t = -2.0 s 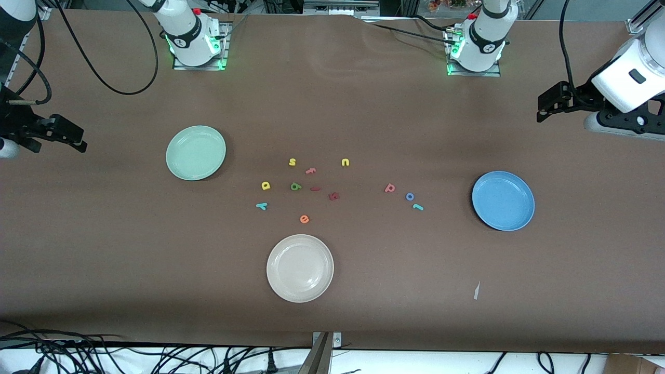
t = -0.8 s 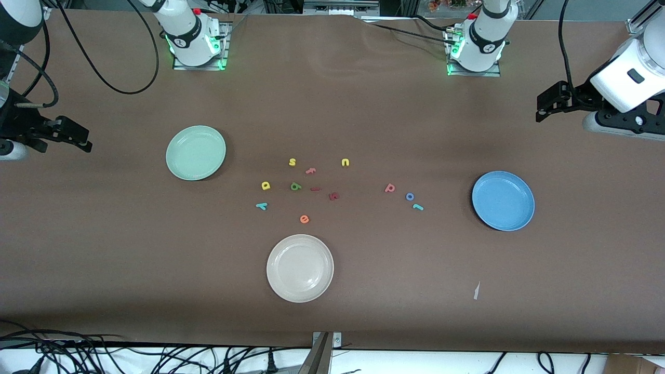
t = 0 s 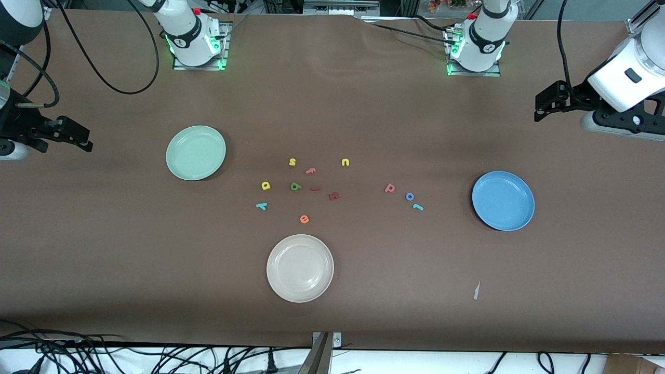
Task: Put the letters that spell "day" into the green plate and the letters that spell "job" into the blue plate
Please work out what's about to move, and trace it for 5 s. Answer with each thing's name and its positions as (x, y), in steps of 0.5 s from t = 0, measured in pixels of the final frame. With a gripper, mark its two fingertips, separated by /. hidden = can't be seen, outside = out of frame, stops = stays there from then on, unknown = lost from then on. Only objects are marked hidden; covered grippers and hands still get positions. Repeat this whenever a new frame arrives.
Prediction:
robot's left gripper: (537, 117)/(581, 124) (538, 118)/(582, 124) (550, 125)/(592, 129) (557, 126)/(597, 128) (554, 125)/(595, 128) (551, 133)/(592, 136) (554, 142)/(595, 144) (555, 139)/(595, 139) (550, 138)/(589, 139) (507, 149)/(543, 153) (465, 177)/(497, 181)
robot's right gripper: (49, 149)/(90, 148) (50, 149)/(91, 148) (51, 149)/(92, 148) (54, 149)/(95, 148) (54, 149)/(95, 148) (54, 149)/(95, 148) (55, 150)/(96, 149) (62, 151)/(102, 149) (128, 163)/(164, 162) (201, 173)/(231, 183) (240, 178)/(260, 196)

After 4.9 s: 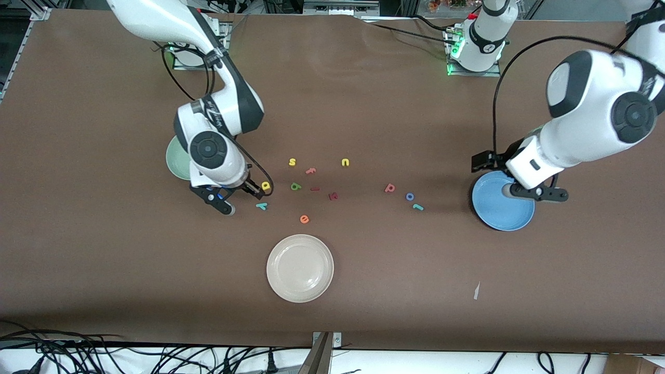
yellow letter a: (266, 186) (266, 186) hidden hidden hidden hidden hidden hidden hidden hidden (209, 164)
robot's left gripper: (473, 169)/(505, 173) (418, 191)/(448, 196) (385, 185)/(412, 193) (383, 189)/(409, 199) (380, 186)/(404, 196) (381, 186)/(404, 196) (385, 190)/(398, 195) (385, 190)/(398, 195) (384, 188)/(404, 196) (389, 191)/(398, 194) (394, 194)/(403, 197)
robot's right gripper: (233, 177)/(255, 193) (255, 185)/(267, 205) (259, 179)/(270, 198) (261, 179)/(269, 192) (256, 178)/(260, 184) (205, 167)/(211, 173) (197, 156)/(209, 168) (208, 169)/(230, 187) (238, 187)/(260, 204) (253, 196)/(267, 215) (259, 200)/(266, 211)

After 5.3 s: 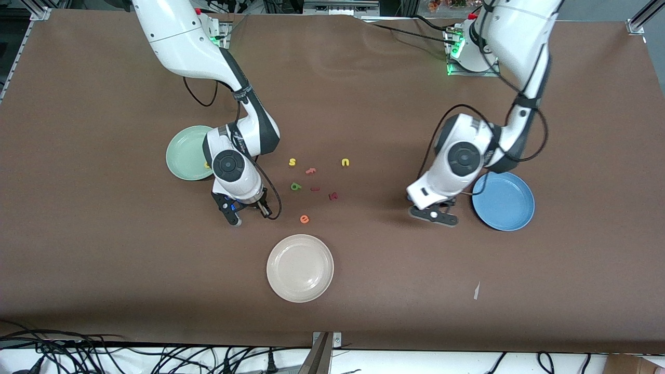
robot's left gripper: (420, 202)/(428, 204) (464, 199)/(472, 202) (493, 196)/(504, 201) (454, 196)/(472, 205) (420, 203)/(437, 211) (412, 206)/(429, 213) (409, 203)/(426, 211) (410, 205)/(425, 212) (410, 205)/(425, 212) (415, 209)/(424, 213) (424, 215)/(434, 219)
robot's right gripper: (260, 203)/(265, 209) (254, 200)/(258, 206) (207, 174)/(213, 179) (194, 145)/(204, 152) (191, 145)/(215, 158) (238, 158)/(262, 172) (280, 178)/(297, 197) (287, 179)/(304, 197) (292, 182)/(303, 193) (292, 182)/(301, 191) (279, 182)/(286, 189)

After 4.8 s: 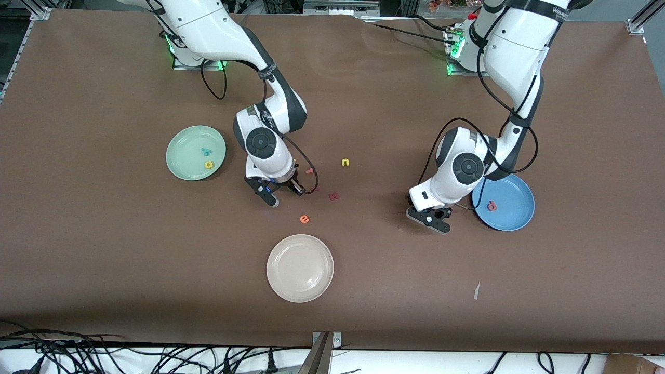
robot's left gripper: (416, 210)/(425, 214) (457, 211)/(468, 215) (493, 192)/(505, 197) (450, 189)/(469, 200) (408, 189)/(427, 199) (403, 189)/(421, 198) (403, 190)/(416, 197) (407, 194)/(414, 197) (469, 198)/(477, 202) (498, 187)/(513, 194) (504, 171)/(533, 183)
robot's right gripper: (289, 184)/(296, 190) (239, 172)/(248, 178) (183, 157)/(193, 162) (176, 158)/(203, 169) (178, 177)/(209, 187) (148, 185)/(181, 195) (99, 158)/(131, 169) (82, 141)/(117, 144) (76, 140)/(111, 143) stops

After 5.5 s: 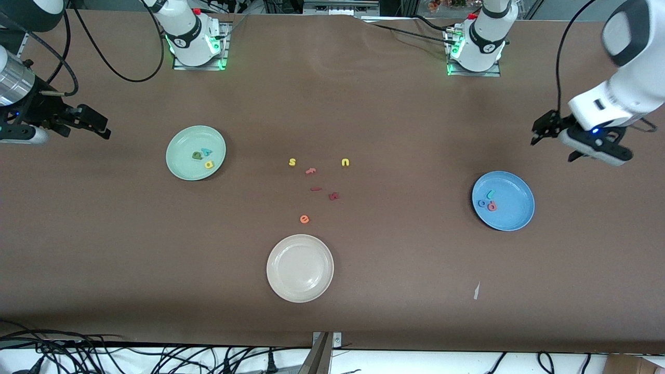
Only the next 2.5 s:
robot's left gripper: (534, 142)/(568, 158) (566, 107)/(607, 122) (546, 114)/(590, 126) (545, 120)/(590, 131) stops
robot's right gripper: (70, 133)/(107, 136) (66, 122)/(103, 123) (76, 136)/(116, 135) (72, 138)/(112, 138) (57, 131)/(97, 132) (66, 132)/(106, 130)

